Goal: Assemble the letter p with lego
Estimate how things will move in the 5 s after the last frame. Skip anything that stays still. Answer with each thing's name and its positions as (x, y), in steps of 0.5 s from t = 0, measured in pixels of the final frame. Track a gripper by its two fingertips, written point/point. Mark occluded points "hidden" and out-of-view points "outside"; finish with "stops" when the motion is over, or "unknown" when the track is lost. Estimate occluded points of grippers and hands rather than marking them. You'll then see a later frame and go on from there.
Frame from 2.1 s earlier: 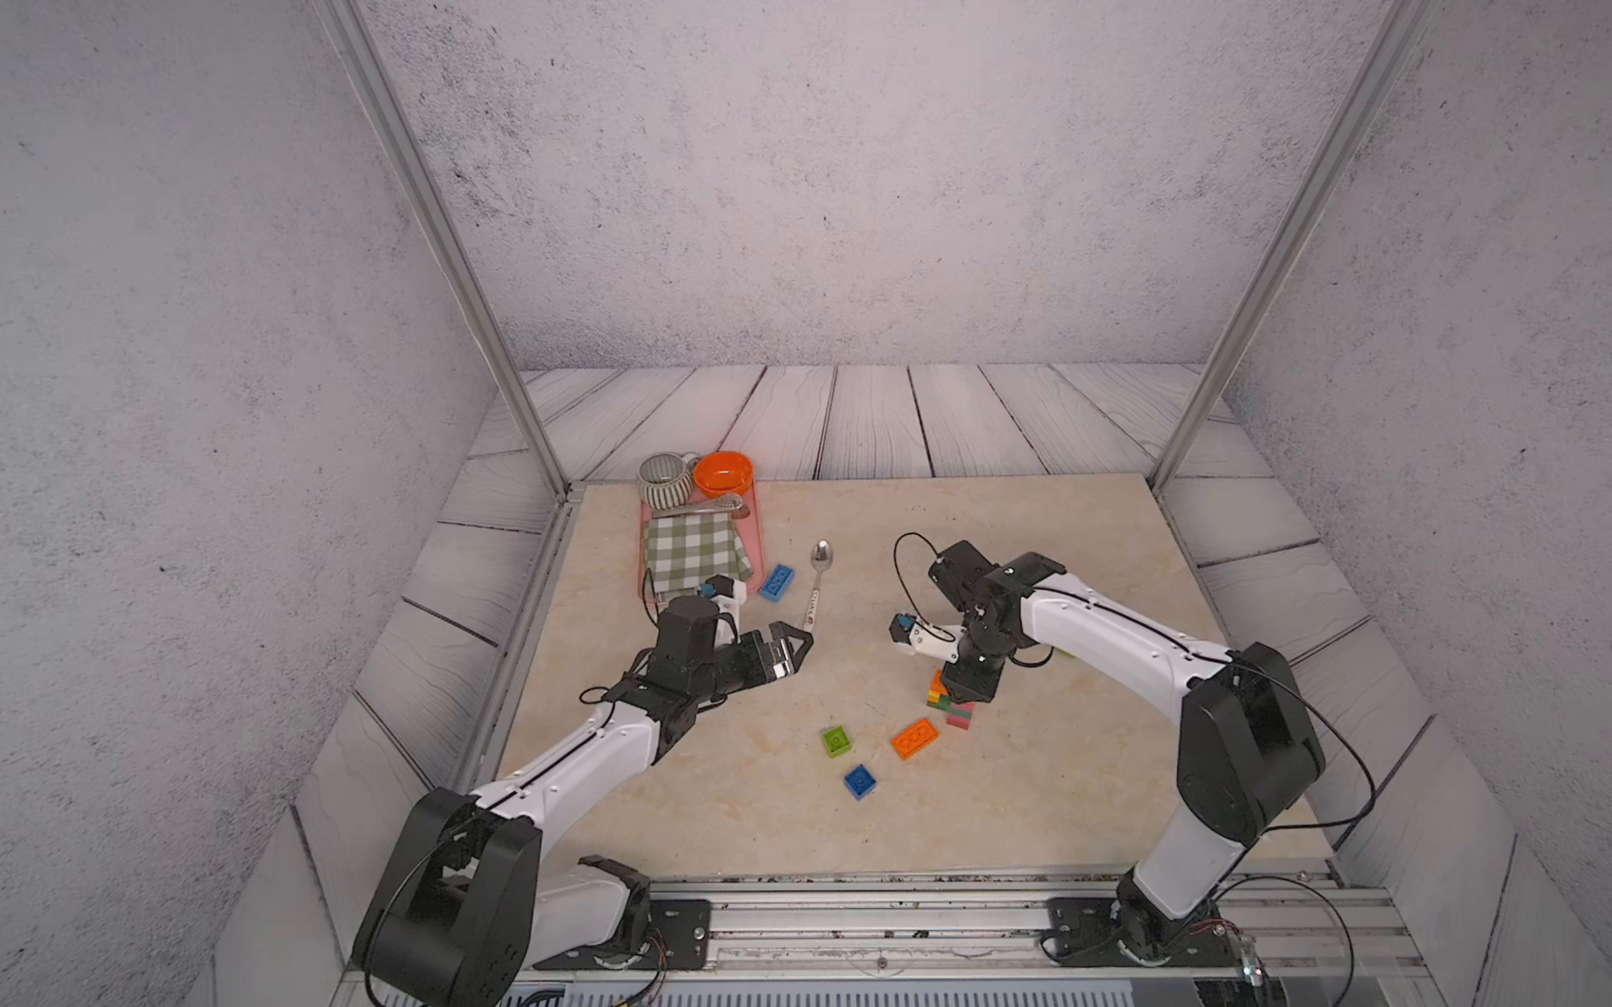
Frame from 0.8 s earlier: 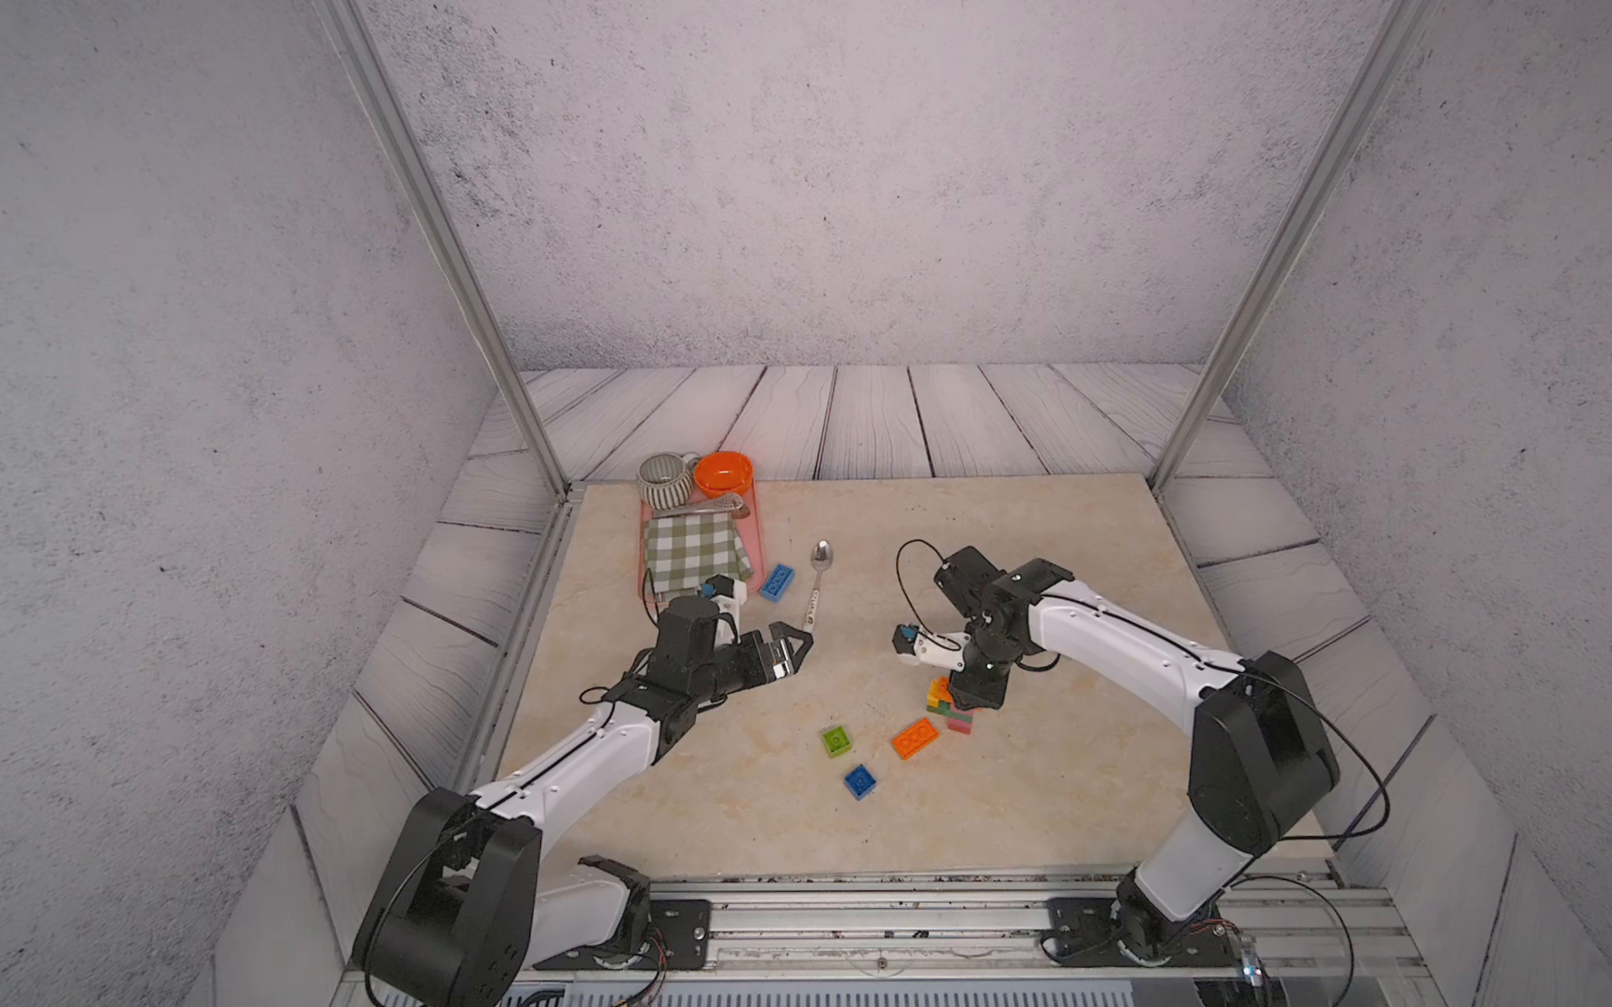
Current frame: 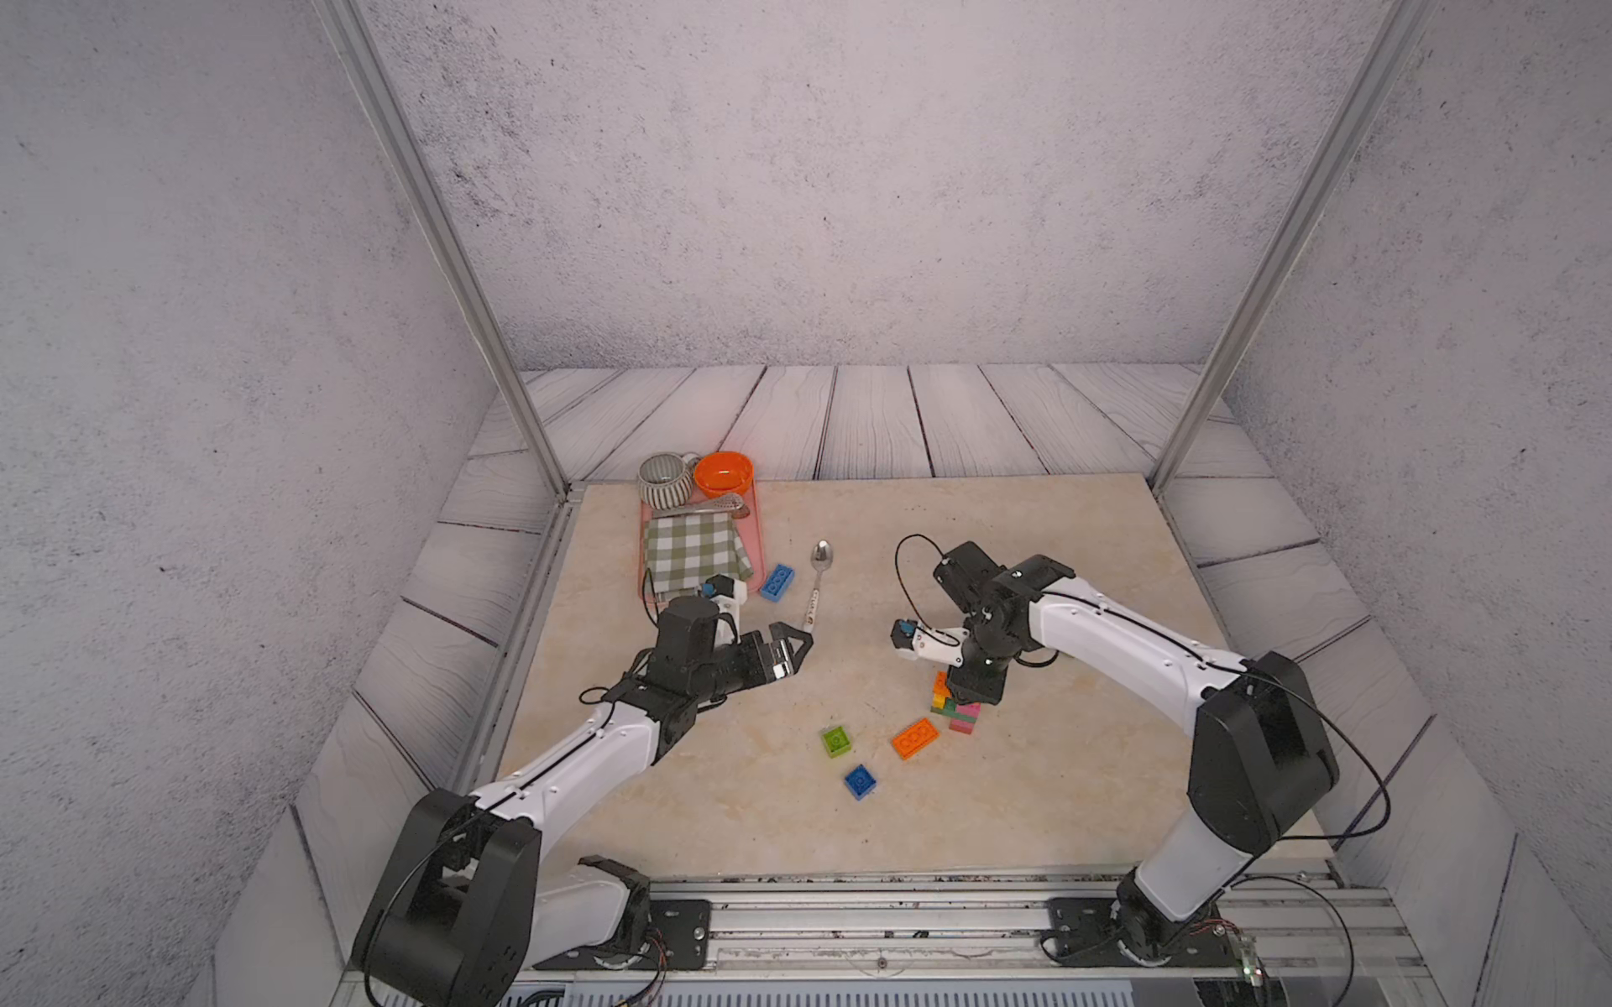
multicoloured lego assembly: (957, 702) (960, 705) (960, 707) (960, 707) (962, 710) (962, 712) (962, 712) (962, 712) (963, 712) (971, 707) (1003, 691)
robot's right gripper: (958, 700)/(963, 680) (960, 705)/(966, 685) (962, 708)/(967, 687) (962, 710)/(968, 690) (961, 711)/(968, 691) (963, 716)/(974, 687) (972, 708)/(983, 687) (973, 711)/(988, 685) (965, 718)/(994, 676) (964, 724)/(982, 697) (984, 700)/(1001, 686)

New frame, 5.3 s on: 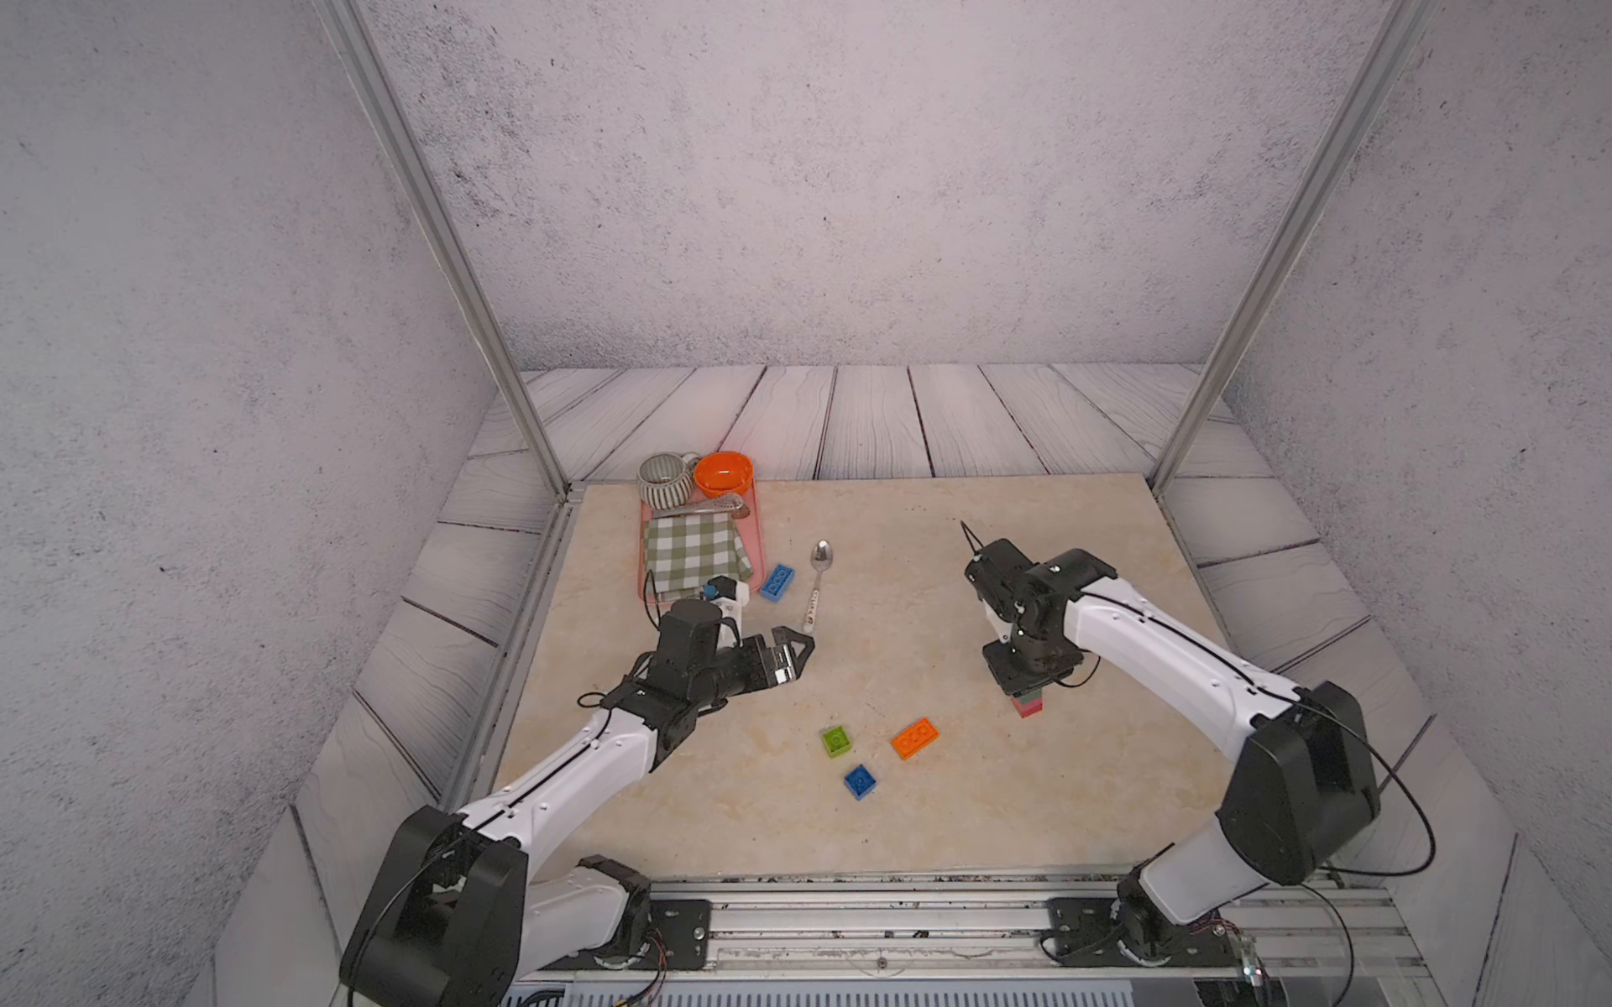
multicoloured lego assembly: (1023, 682) (1038, 694) (1032, 703) (1023, 730) stops
robot's right gripper: (1016, 686)/(1038, 676) (1020, 652)/(1047, 650) (1019, 700)/(1039, 706) (1005, 710)/(1033, 724) (993, 661)/(1046, 693) (1003, 654)/(1071, 669) (943, 679)/(996, 680) (895, 763)/(930, 741) (854, 787)/(887, 755) (853, 778)/(881, 753) (844, 770)/(871, 744)

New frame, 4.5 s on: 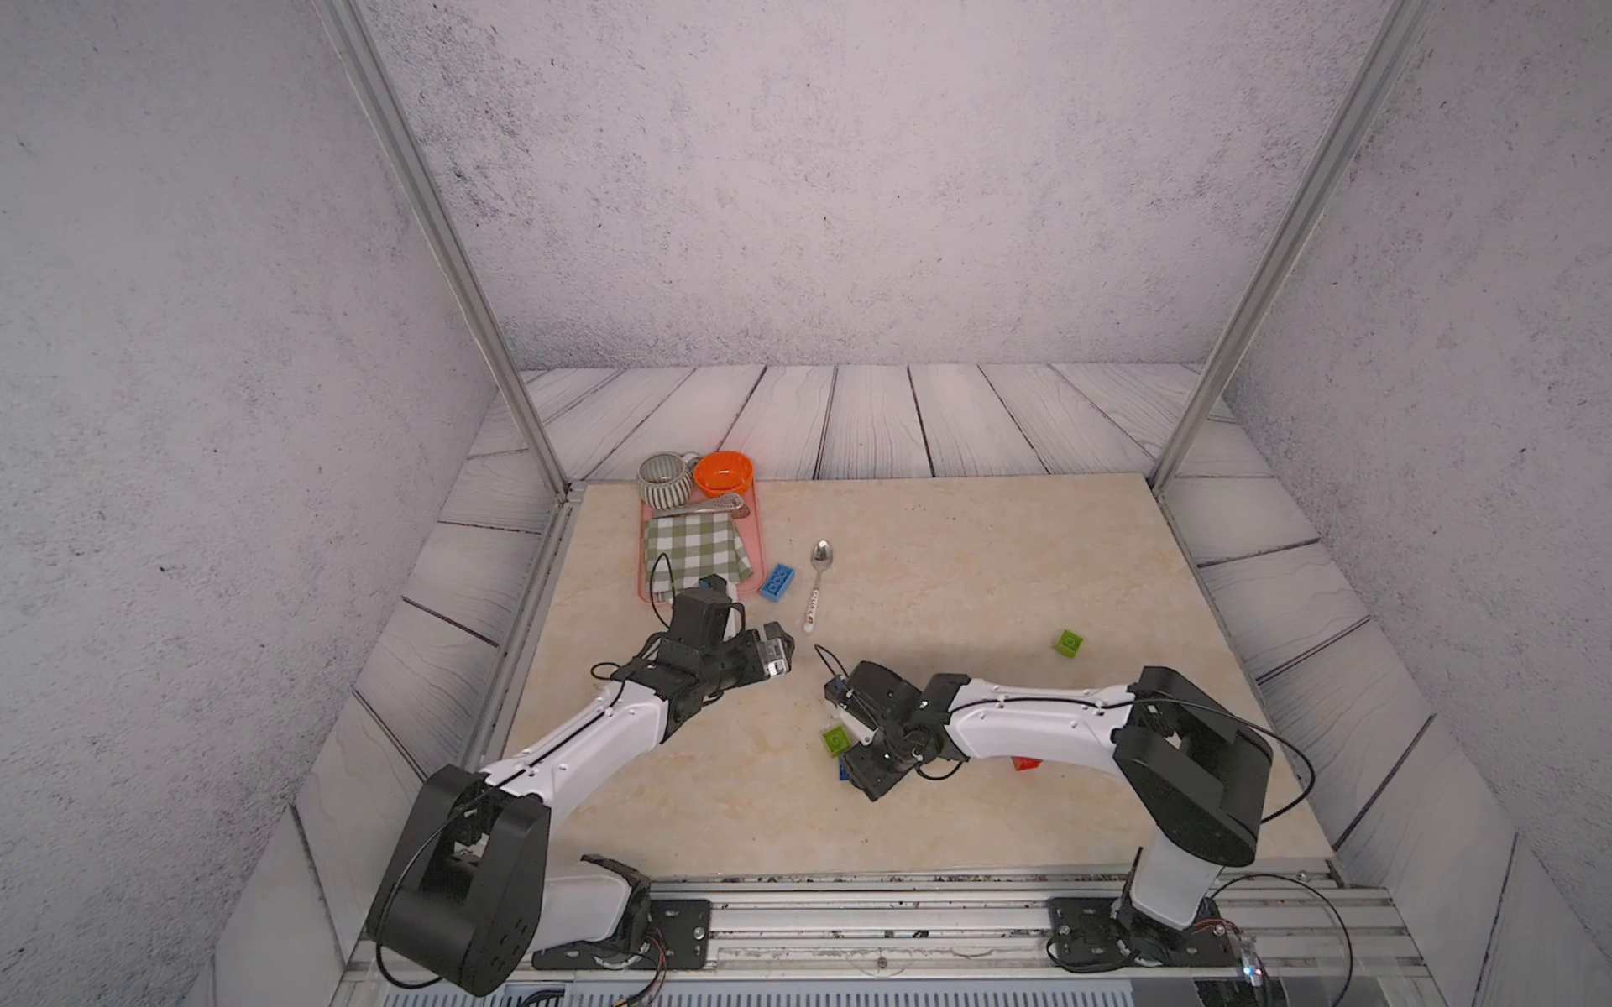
robot's right gripper: (853, 780)/(882, 754) (845, 770)/(873, 744) (845, 778)/(862, 758) (867, 748)/(876, 736) (873, 757)/(881, 745) (864, 799)/(880, 771) (863, 823)/(874, 799) (845, 807)/(874, 749) (852, 795)/(872, 747) (863, 757)/(869, 741) (858, 740)/(862, 724)

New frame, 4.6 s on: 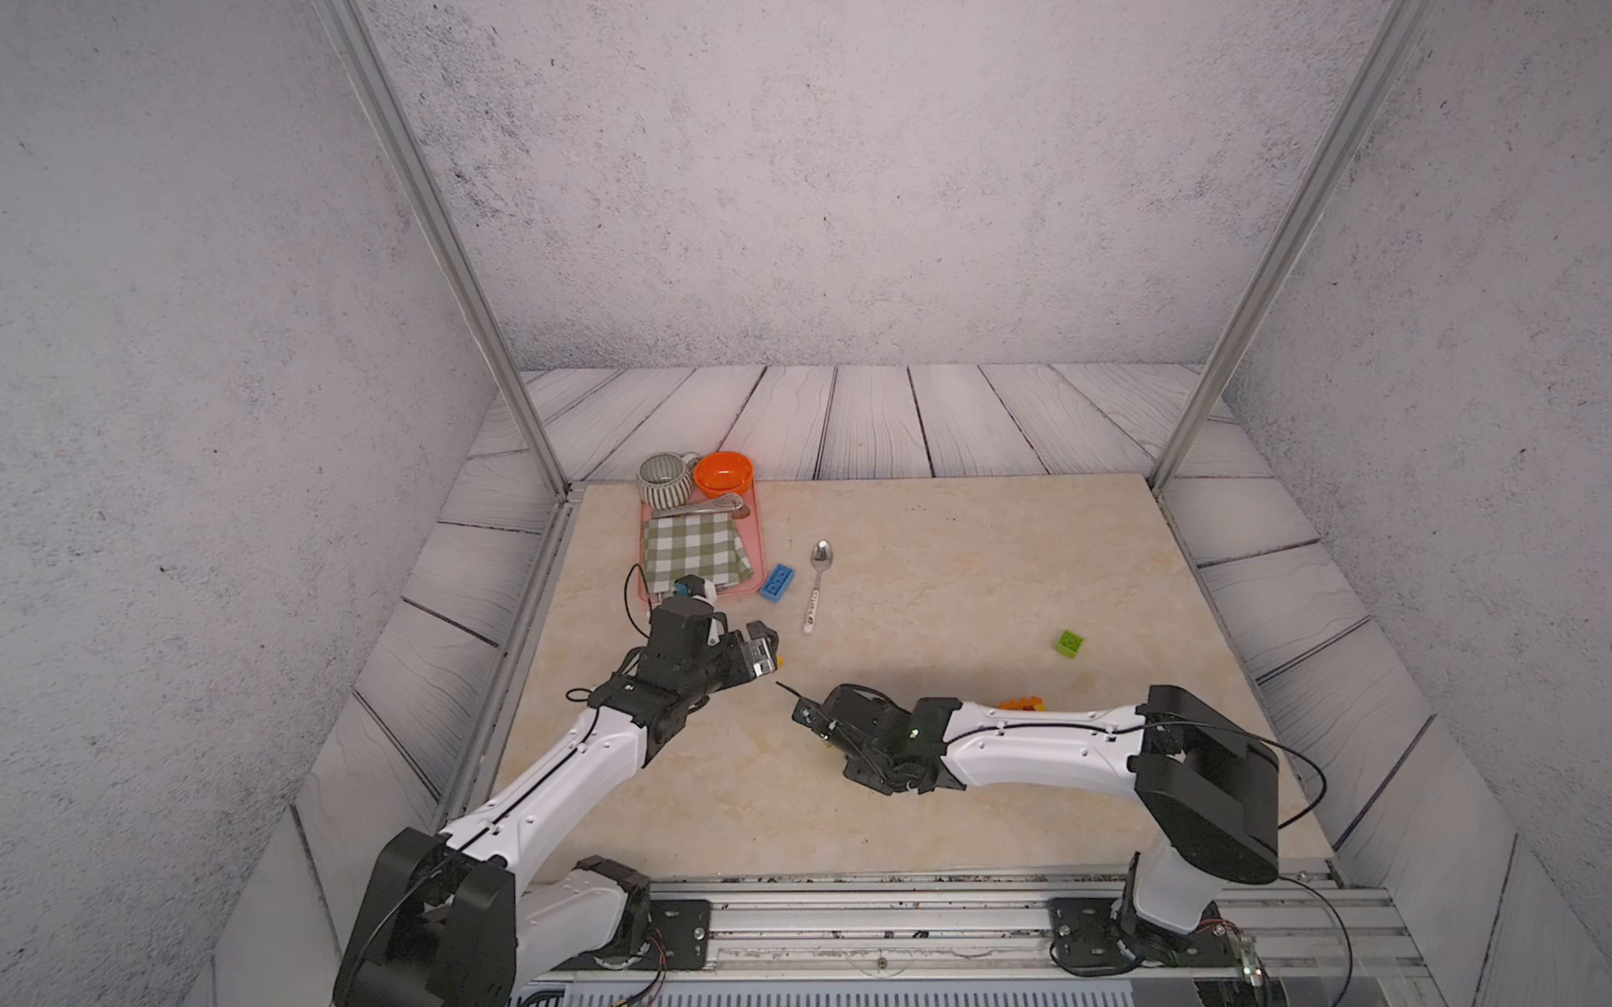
robot's left gripper: (720, 654)/(775, 636) (717, 652)/(773, 635) (717, 652)/(772, 635) (717, 652)/(772, 635) (718, 653)/(773, 636) (719, 655)/(774, 638) (705, 655)/(762, 635) (684, 661)/(742, 638) (687, 661)/(744, 638) (729, 665)/(785, 649) (781, 716)/(837, 707)
robot's right gripper: (863, 743)/(869, 727) (856, 756)/(862, 732) (840, 796)/(853, 746) (836, 779)/(861, 726) (846, 761)/(874, 723) (858, 766)/(869, 750) (866, 724)/(871, 708) (866, 734)/(873, 700) (855, 784)/(877, 714) (867, 725)/(908, 679) (898, 685)/(953, 664)

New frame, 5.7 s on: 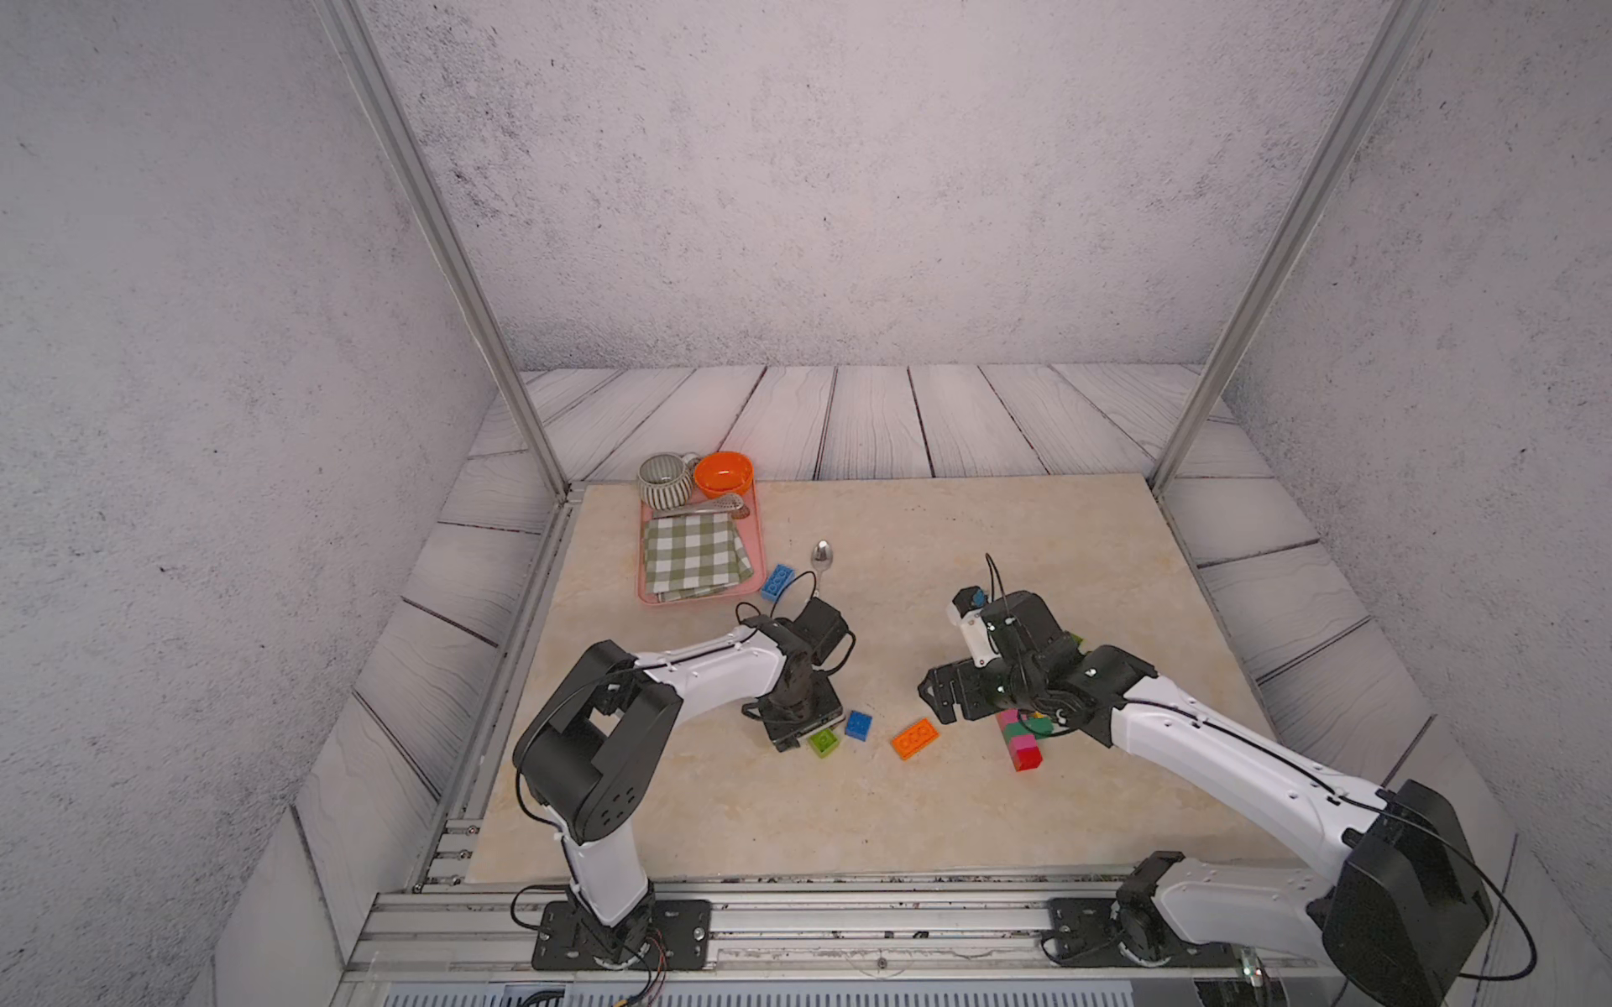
lime green square brick: (824, 740) (821, 748) (826, 725) (850, 714) (880, 706) (893, 685) (896, 656) (894, 657) hidden (859, 718) (859, 723)
robot's left gripper: (800, 744)/(832, 727) (809, 752)/(831, 740) (815, 734)/(835, 723) (876, 698)/(887, 682) (891, 701)/(897, 682) (891, 702)/(897, 683) (796, 665)/(824, 619) (691, 697)/(742, 671) (663, 694)/(718, 667) stops
robot's right gripper: (922, 689)/(979, 672) (922, 693)/(978, 676) (925, 697)/(978, 679) (915, 709)/(943, 674) (893, 715)/(906, 684) (889, 711)/(892, 695) (891, 670)/(902, 657) (894, 693)/(907, 678) (867, 716)/(875, 697) stops

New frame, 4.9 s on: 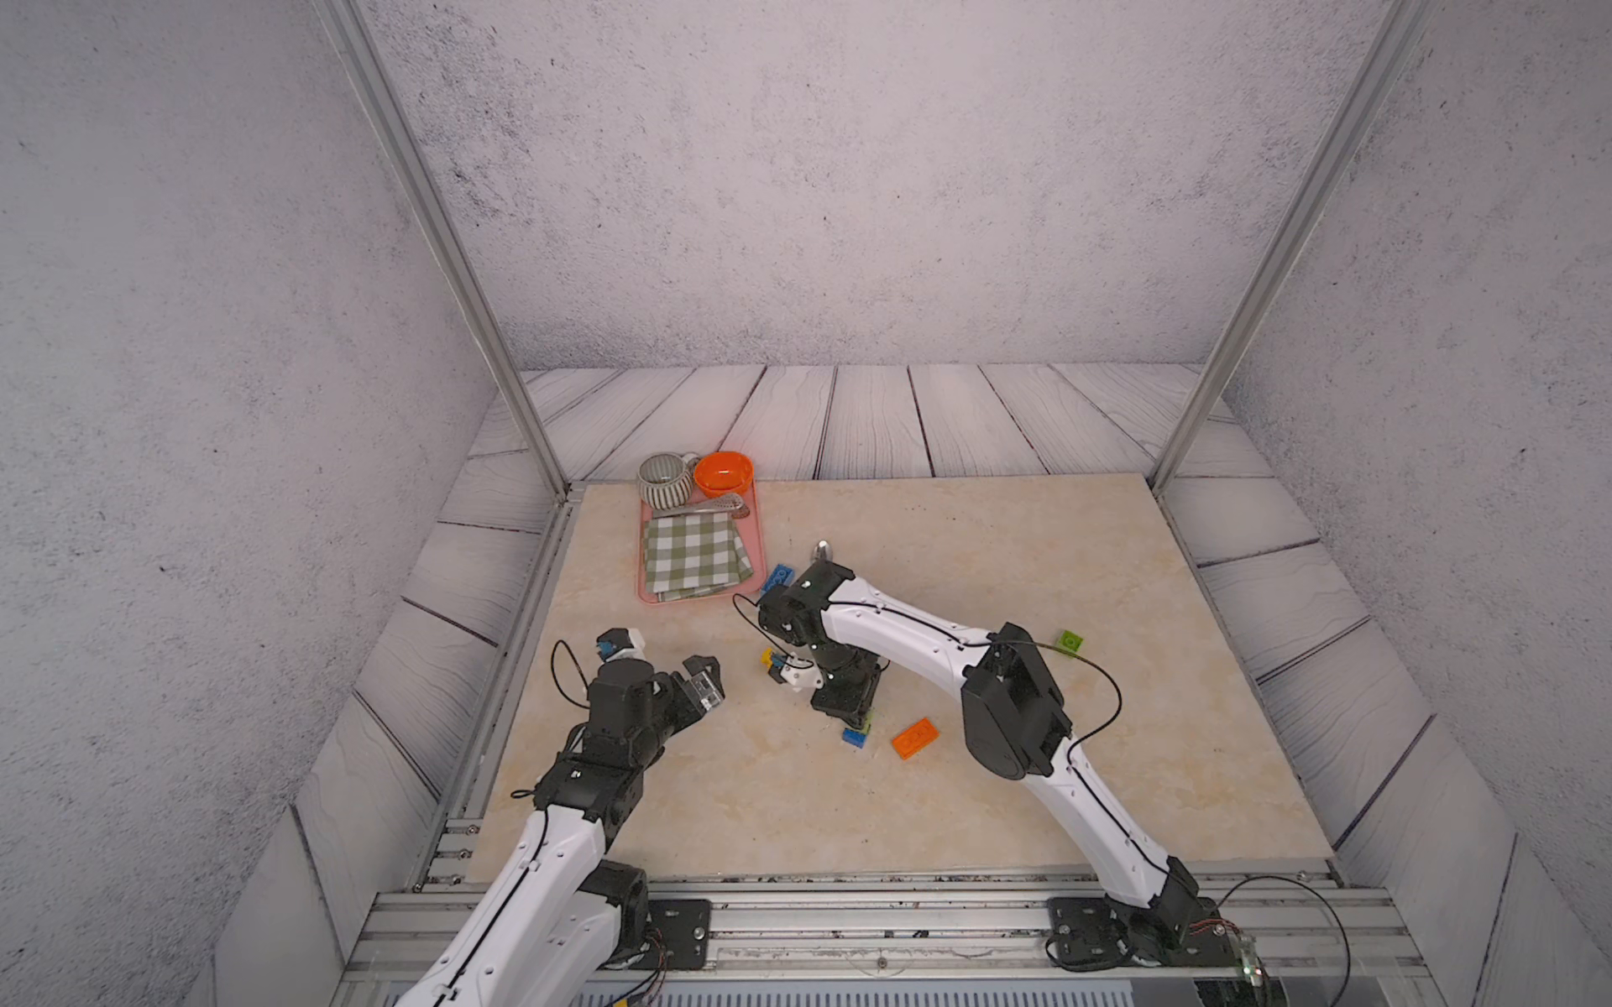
small blue square brick: (856, 733) (856, 733) (858, 735) (859, 738) (859, 740) (862, 740) (863, 740) (864, 740) hidden hidden (834, 788)
lime green square brick: (859, 723) (859, 723) (860, 727) (861, 730) (861, 731) (862, 733) (866, 735) (864, 738) hidden hidden (834, 783)
robot's right gripper: (859, 725)/(866, 706) (857, 727)/(865, 708) (853, 734)/(860, 713) (858, 739)/(868, 719) (855, 737)/(868, 718) (855, 741)/(869, 723) (856, 744)/(872, 728) (860, 750)/(874, 733) (845, 771)/(854, 749) (838, 816)/(850, 772) (849, 764)/(884, 705)

